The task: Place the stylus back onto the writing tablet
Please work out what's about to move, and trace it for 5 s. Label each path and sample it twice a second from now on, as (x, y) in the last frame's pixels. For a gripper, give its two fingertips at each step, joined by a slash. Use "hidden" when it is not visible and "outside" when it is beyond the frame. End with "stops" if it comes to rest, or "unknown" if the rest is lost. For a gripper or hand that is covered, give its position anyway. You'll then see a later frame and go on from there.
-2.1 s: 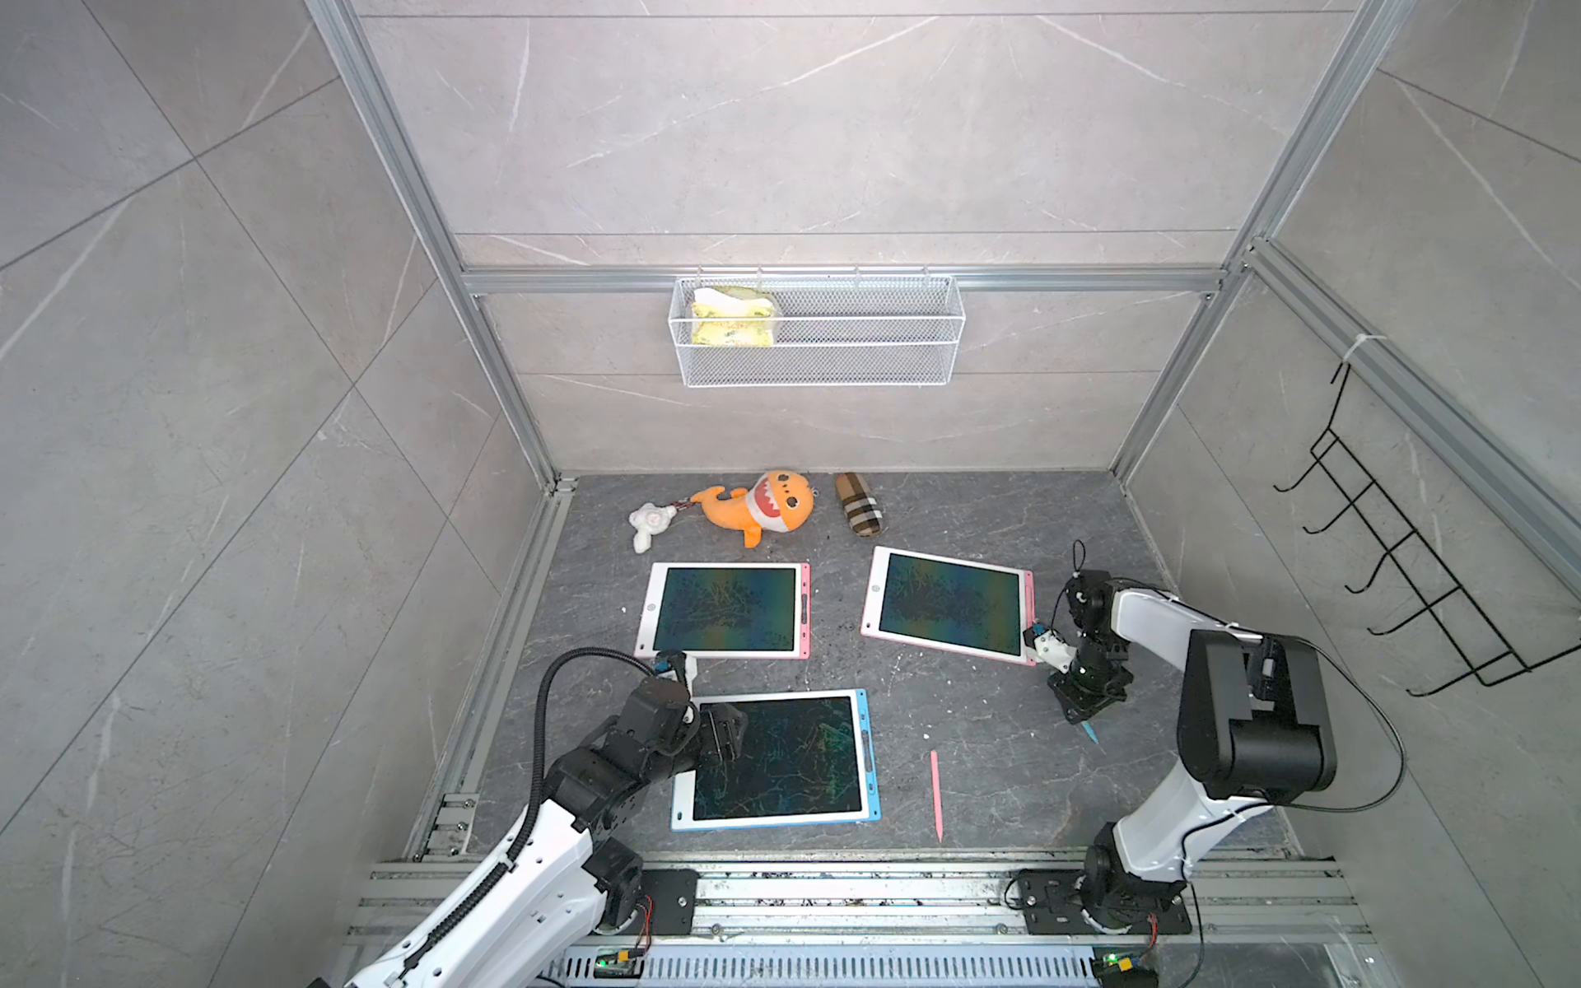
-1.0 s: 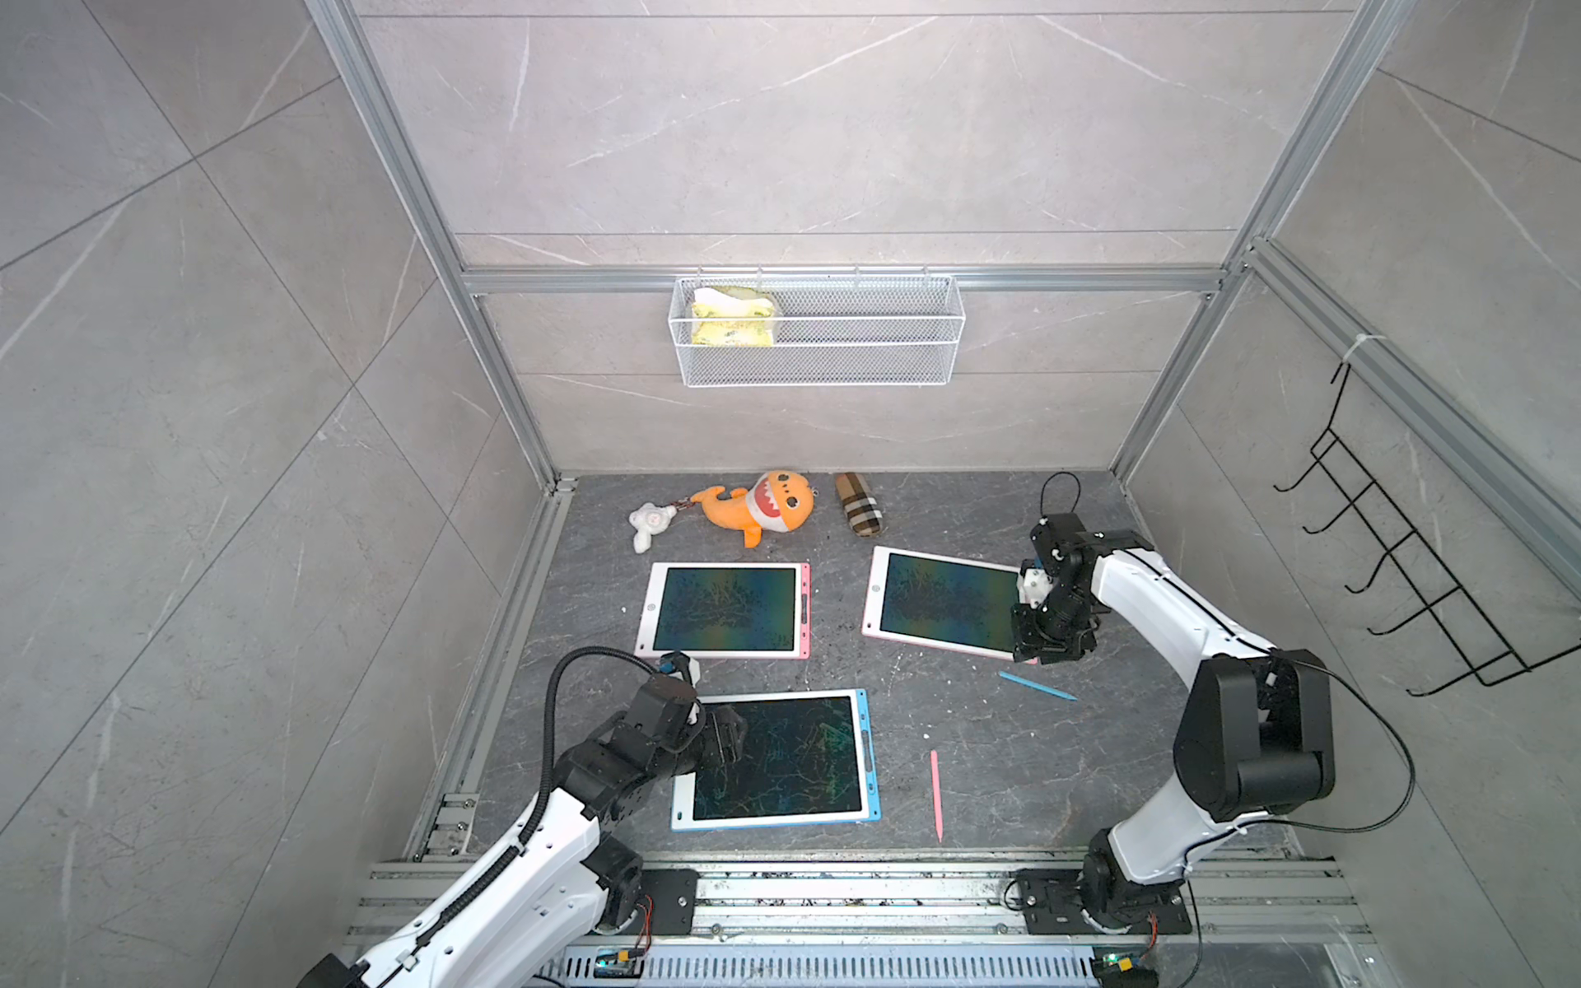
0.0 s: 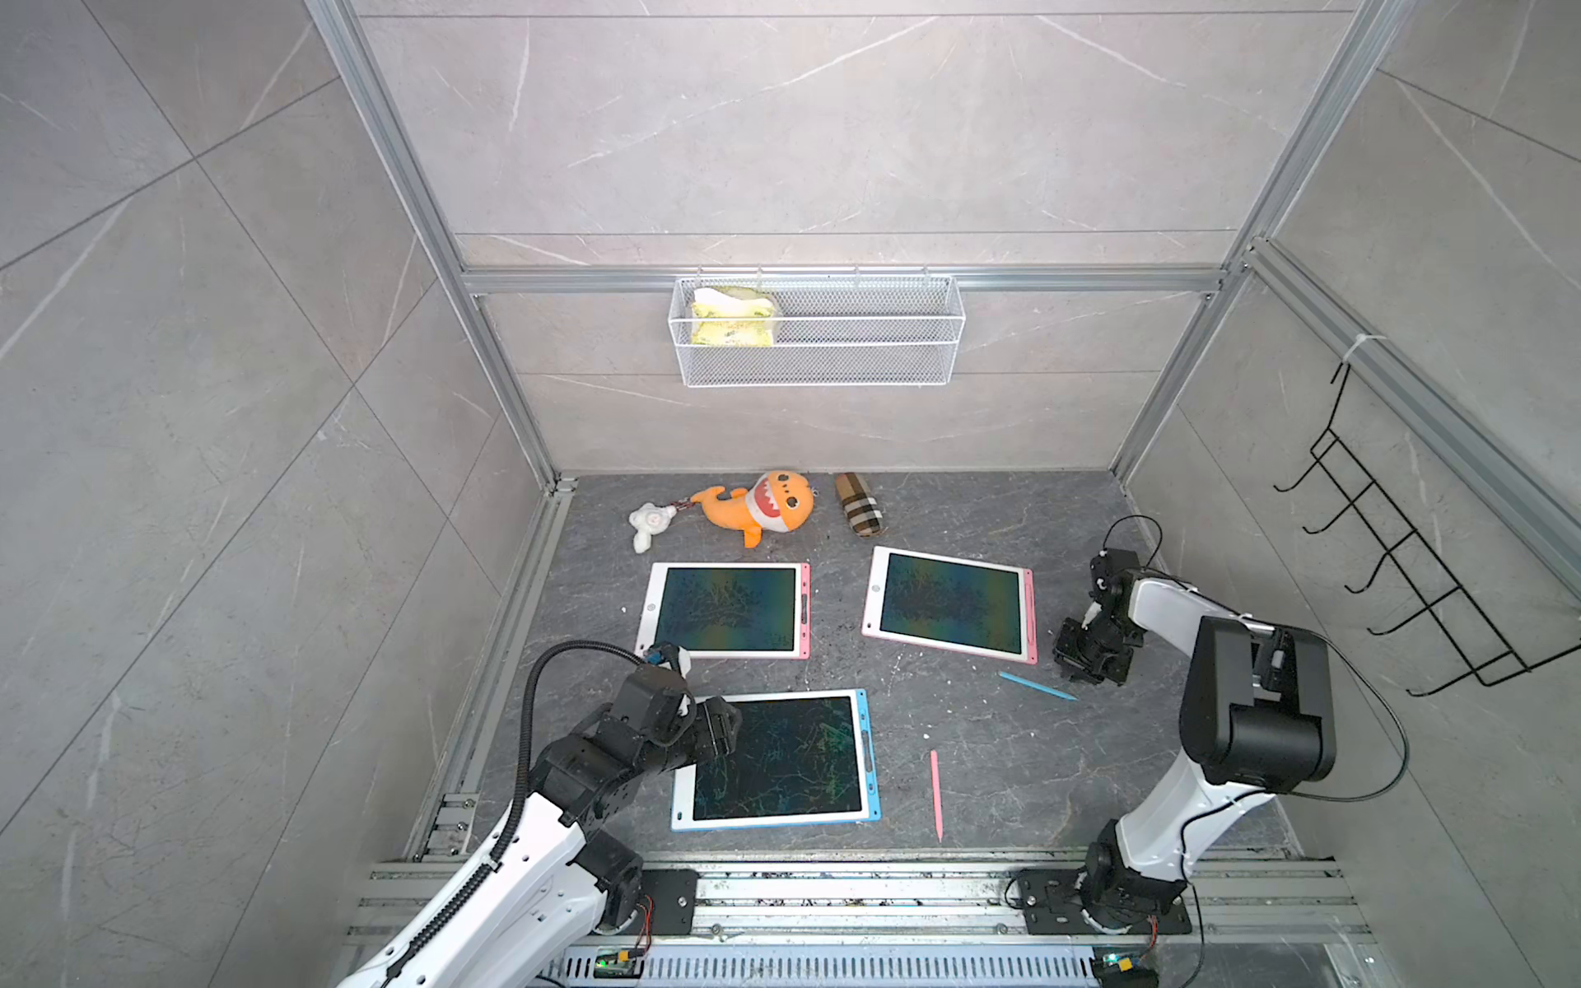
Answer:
blue stylus: (1037, 687) (1020, 699) (1015, 692) (1013, 692) (1013, 692) (1009, 691) (991, 688) (957, 696) (909, 721) (877, 744) (870, 752)
left gripper: (726, 753)/(736, 724) (729, 751)/(736, 721) (729, 751)/(736, 721) (729, 751)/(736, 721) (729, 751)/(736, 721) (729, 750)/(737, 721) (732, 743)/(742, 718) (722, 750)/(733, 728) (701, 769)/(714, 751) (689, 784)/(705, 768) (688, 791)/(705, 776)
right gripper: (1057, 667)/(1072, 677) (1018, 689)/(1033, 697) (1010, 699)/(1023, 706) (1009, 693)/(1021, 701) (1003, 682)/(1020, 693) (995, 674)/(1014, 685) (979, 672)/(997, 679) (950, 679)/(964, 683) (901, 706)/(915, 707) (868, 735)/(882, 735) (860, 745)/(874, 745)

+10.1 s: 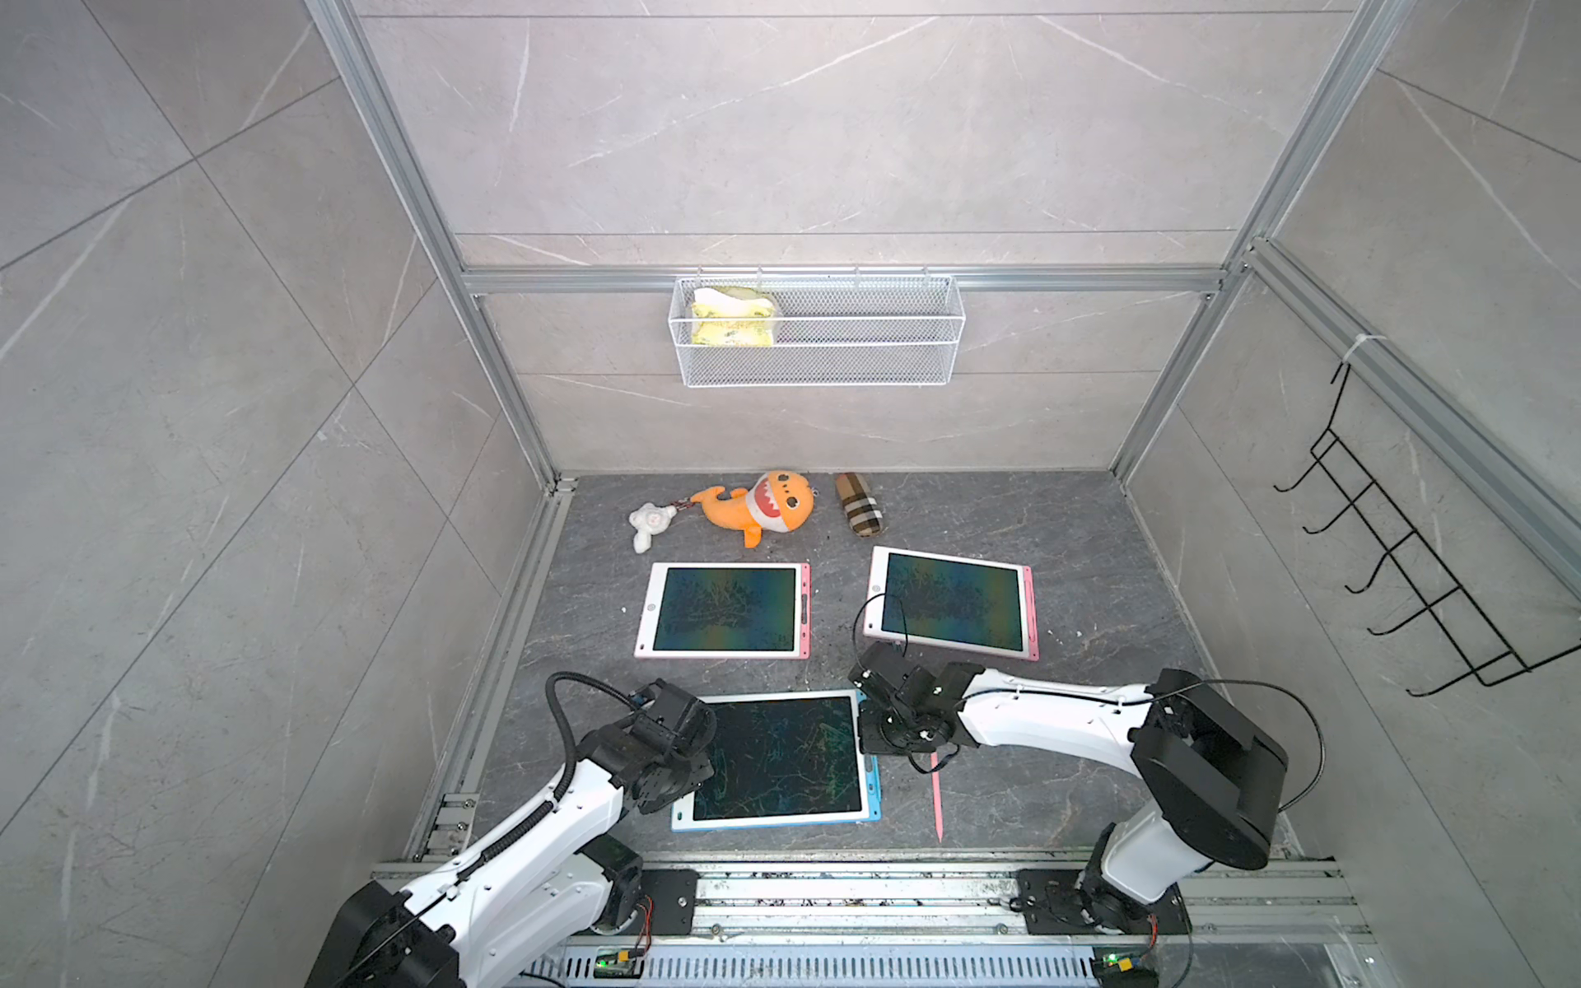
right gripper: (862, 753)/(877, 753) (860, 751)/(875, 751) (858, 749)/(873, 749) (857, 745)/(872, 745) (854, 743)/(869, 743) (853, 743)/(868, 743) (858, 741)/(873, 741) (852, 720)/(867, 720) (850, 705)/(865, 705) stops

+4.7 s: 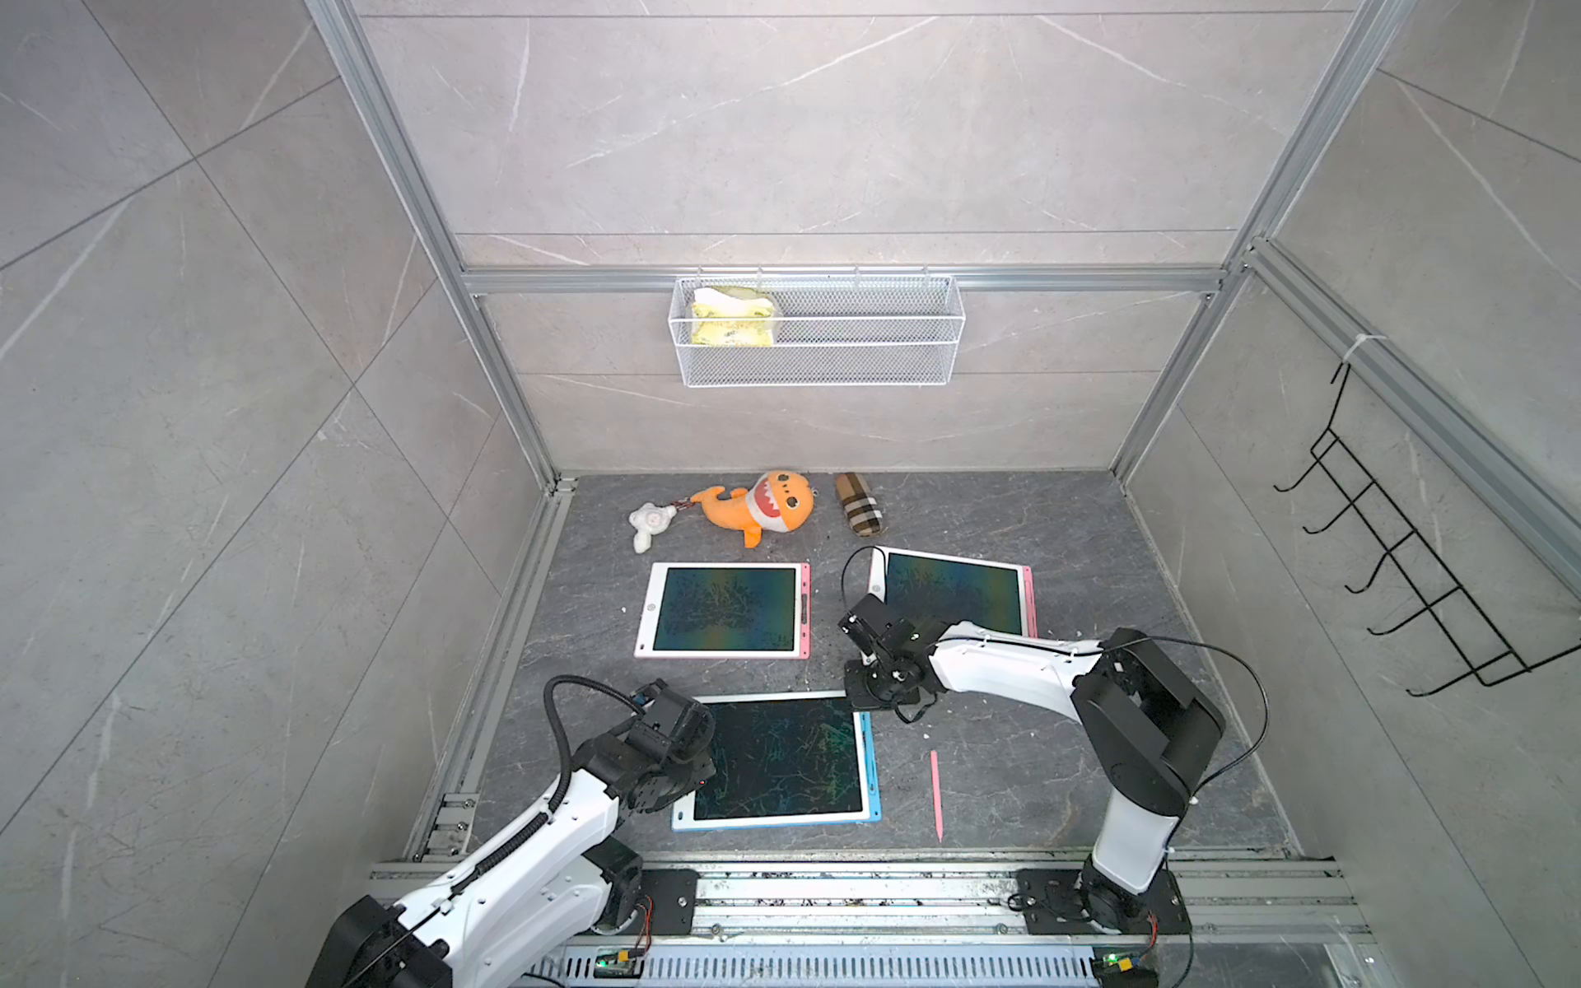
right gripper: (852, 709)/(867, 709) (857, 705)/(871, 705) (857, 704)/(872, 704) (861, 709)/(875, 709) (862, 711)/(877, 711) (861, 710)/(875, 710) (860, 710)/(874, 710) (860, 711)/(874, 711) (862, 716)/(877, 716) (868, 721)/(883, 721) (868, 743)/(883, 743)

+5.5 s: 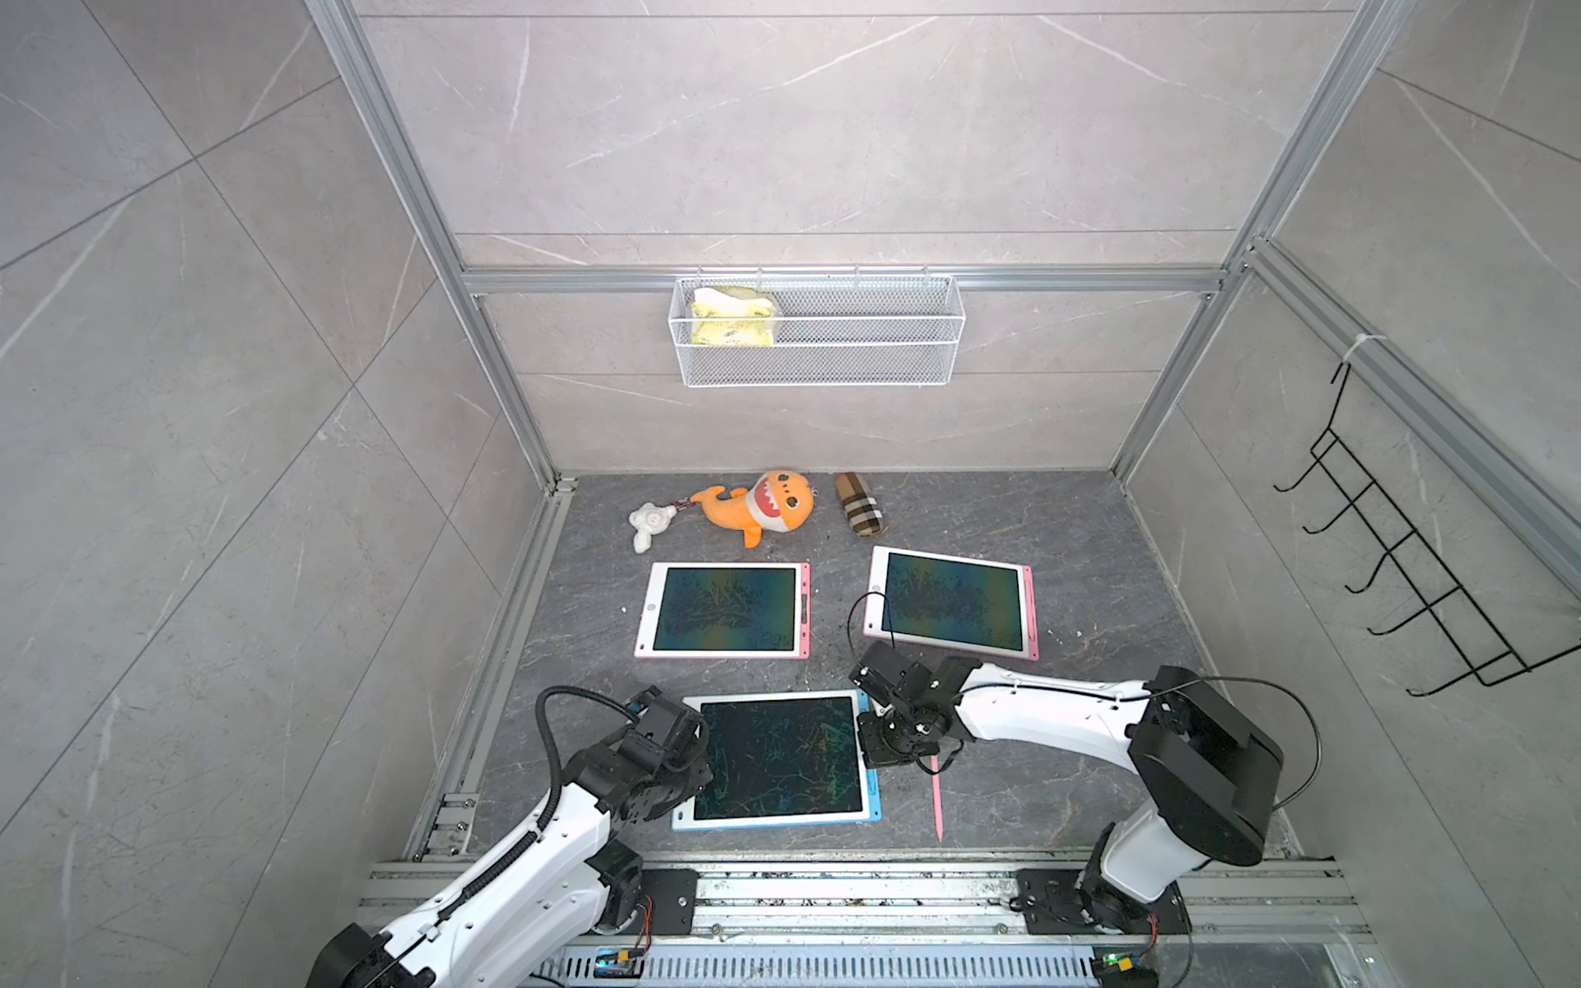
right gripper: (867, 766)/(882, 766) (865, 766)/(880, 766) (852, 748)/(867, 748) (850, 743)/(865, 743) (850, 740)/(865, 740) (848, 742)/(863, 742) (847, 740)/(862, 740) (853, 741)/(868, 741) (860, 763)/(874, 762) (860, 788)/(875, 785) (856, 789)/(871, 787)

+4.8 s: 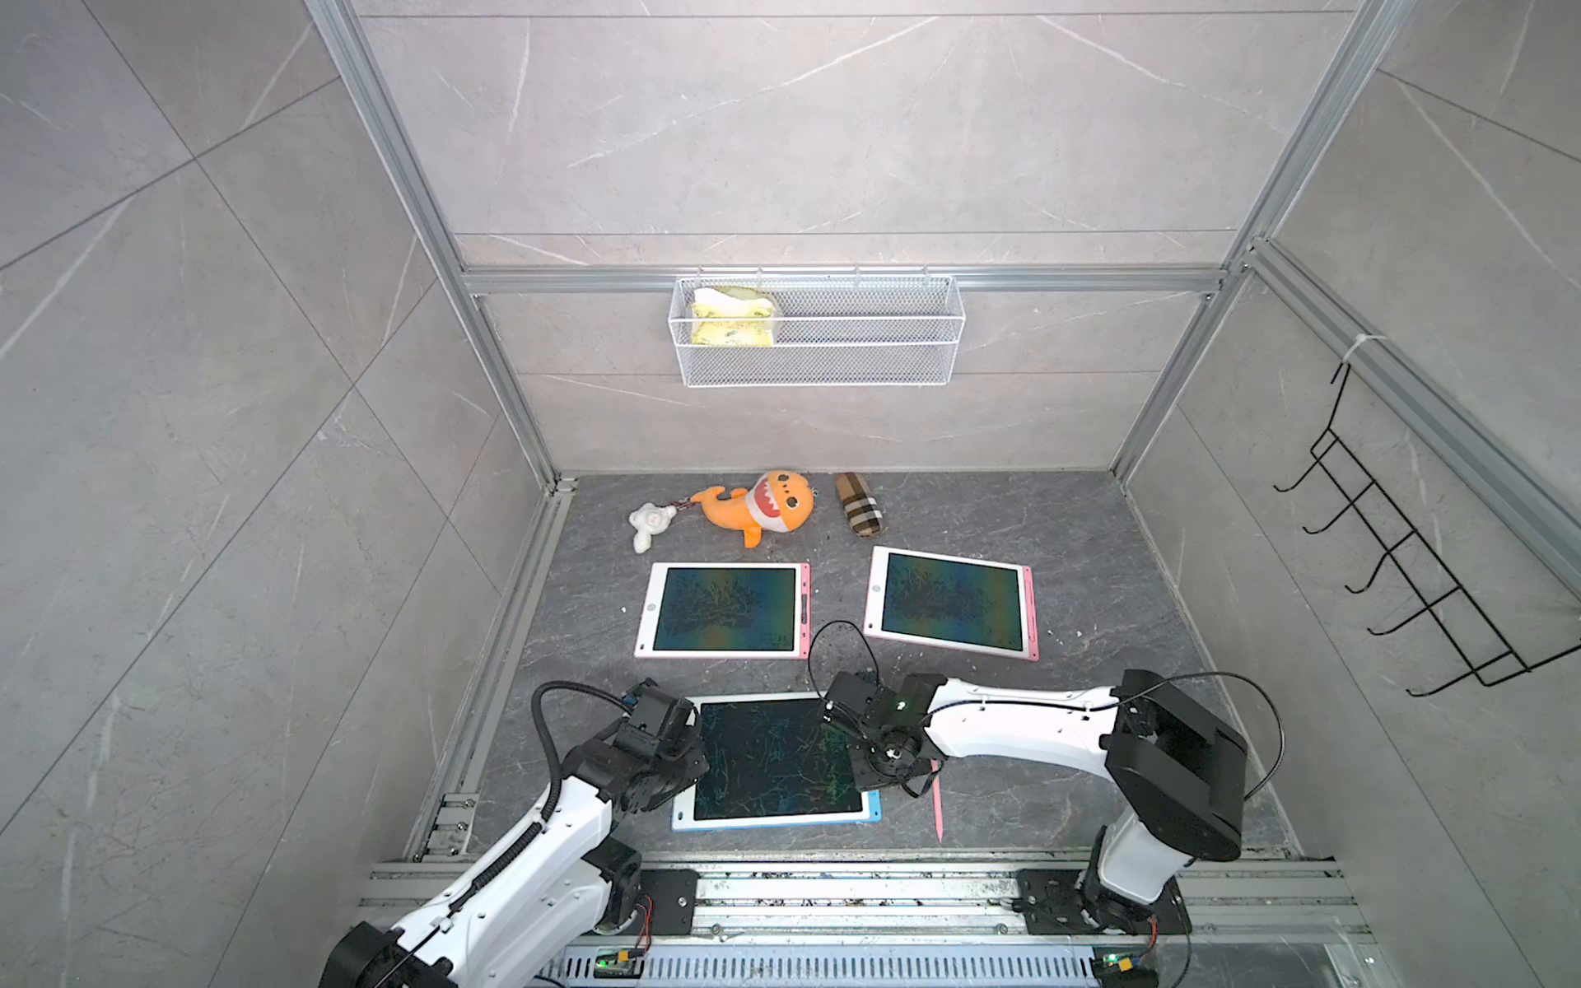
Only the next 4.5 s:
pink stylus: (936, 793) (936, 793) (936, 793) (936, 793) (937, 793) (938, 790) (922, 736) (903, 681) (892, 648) (886, 640)
left gripper: (689, 785)/(707, 768) (691, 782)/(708, 764) (697, 762)/(714, 747) (700, 750)/(717, 736) (694, 746)/(711, 734) (694, 746)/(711, 733) (697, 727)/(714, 714) (683, 675)/(700, 662) (653, 608)/(670, 594) (648, 569)/(666, 554)
right gripper: (857, 790)/(872, 788) (855, 788)/(870, 786) (900, 786)/(922, 787) (927, 799)/(950, 802) (922, 795)/(946, 797) (923, 790)/(943, 792) (911, 738)/(928, 738) (896, 680)/(911, 682) (885, 640)/(900, 645) (880, 630)/(895, 635)

